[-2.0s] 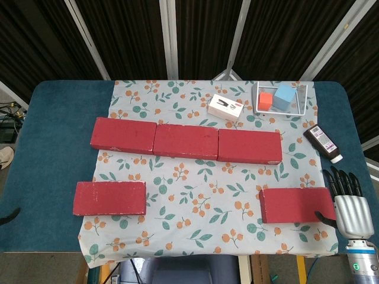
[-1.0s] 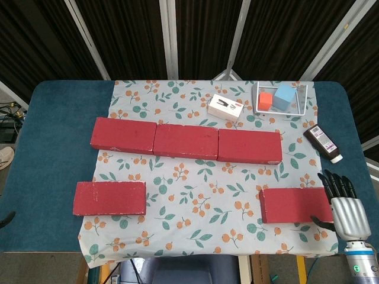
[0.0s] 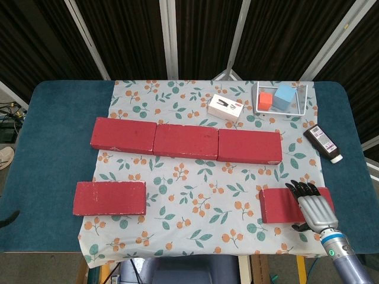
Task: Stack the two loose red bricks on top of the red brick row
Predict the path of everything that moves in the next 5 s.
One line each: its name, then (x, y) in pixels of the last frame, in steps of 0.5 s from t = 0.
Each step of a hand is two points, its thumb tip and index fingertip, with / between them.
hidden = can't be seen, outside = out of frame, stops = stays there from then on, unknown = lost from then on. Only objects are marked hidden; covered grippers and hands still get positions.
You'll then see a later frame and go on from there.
red brick: (297, 205) (297, 205) (298, 205) (297, 203) (297, 204) (296, 204) (296, 188) (270, 167) (241, 150) (230, 141) (227, 140)
left robot hand: (19, 211)/(0, 165) (20, 212)/(0, 165) (22, 212)/(0, 165) (22, 212)/(0, 165) (23, 212)/(0, 165) (23, 211)/(0, 164) (25, 211)/(0, 164) (22, 209)/(0, 163) (16, 208)/(0, 163) (13, 207)/(0, 162) (12, 207)/(0, 162)
right robot hand: (293, 226)/(285, 184) (294, 224)/(287, 184) (294, 224)/(286, 184) (293, 222)/(285, 183) (292, 222)/(283, 184) (291, 222)/(282, 185) (291, 207)/(281, 167) (266, 187)/(255, 146) (235, 167)/(228, 127) (222, 158)/(218, 120) (218, 155)/(215, 118)

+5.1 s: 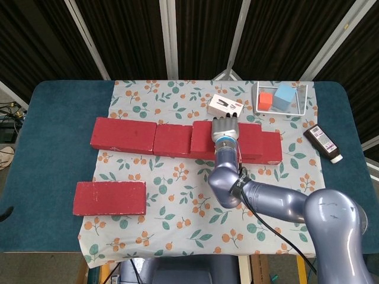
red brick: (226, 140) (224, 138) (224, 139) (221, 139) (217, 139) (215, 139) stops
right robot hand: (218, 155)/(214, 118) (217, 154)/(213, 117) (216, 154)/(213, 118) (213, 154)/(210, 118) (210, 154)/(207, 118) (207, 154)/(205, 118) (207, 154)/(205, 117) (207, 154)/(205, 118) (208, 154)/(205, 117) (207, 154)/(204, 116) (206, 154)/(203, 114)

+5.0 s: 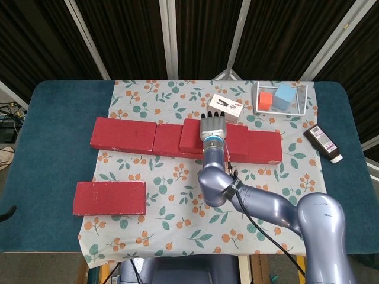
left robot hand: (15, 206)/(0, 161) (16, 207)/(0, 162) (20, 208)/(1, 164) (29, 207)/(8, 164) (52, 202)/(45, 158) (80, 202)/(86, 159) (100, 214)/(110, 173) (104, 219)/(114, 180) (103, 219)/(114, 180) (104, 217)/(115, 179) (105, 215)/(116, 178)
right robot hand: (206, 154)/(203, 114) (226, 155)/(223, 112) (260, 182)/(263, 137) (291, 216)/(299, 172) (293, 223)/(303, 178) (296, 222)/(307, 178) stops

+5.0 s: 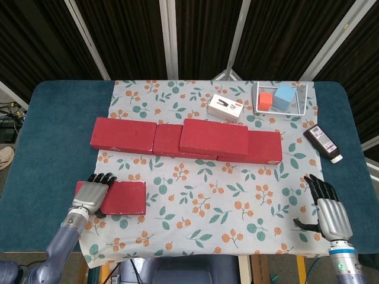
red brick: (110, 198) (111, 196) (110, 194) (113, 183) (121, 145) (128, 129) (134, 128) (138, 127) (143, 129) (148, 131) (149, 132)
left robot hand: (105, 215)/(116, 178) (107, 214)/(118, 177) (106, 212)/(118, 176) (109, 201)/(120, 163) (116, 163)/(129, 126) (123, 145)/(137, 110) (129, 142)/(143, 109) (133, 142)/(147, 109) (138, 142)/(151, 111) (141, 144)/(156, 113) (143, 145)/(158, 114)
right robot hand: (294, 220)/(304, 176) (293, 219)/(304, 176) (293, 219)/(304, 176) (293, 218)/(304, 176) (299, 214)/(314, 173) (304, 212)/(322, 172) (307, 211)/(326, 171) (307, 211)/(326, 171) (308, 210)/(328, 171) stops

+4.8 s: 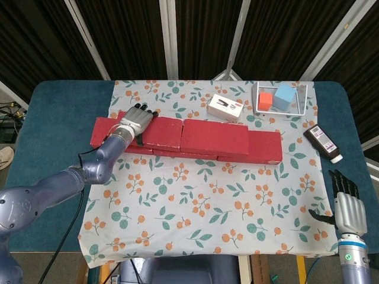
left robot hand: (142, 145)/(158, 114) (143, 146)/(158, 115) (143, 146)/(158, 115) (144, 147)/(158, 116) (144, 147)/(158, 116) (143, 147)/(157, 116) (143, 146)/(157, 115) (144, 146)/(158, 115) (145, 147)/(159, 114) (146, 147)/(160, 113) (141, 141)/(154, 105)

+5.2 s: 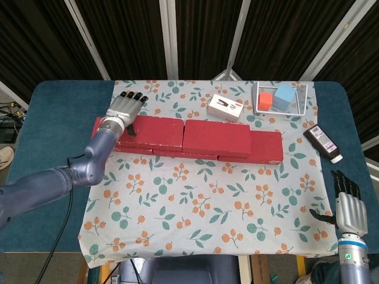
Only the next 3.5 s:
left robot hand: (135, 135)/(147, 98) (107, 146)/(116, 115) (102, 150)/(110, 122) (107, 153)/(115, 126) (110, 153)/(118, 127) (102, 154)/(111, 125) (74, 164)/(80, 126) (51, 178)/(52, 134)
right robot hand: (310, 209)/(331, 171) (308, 210)/(329, 171) (309, 209)/(330, 171) (309, 209)/(330, 172) (308, 209)/(330, 172) (307, 210)/(329, 172) (304, 210)/(324, 170) (301, 209)/(319, 169)

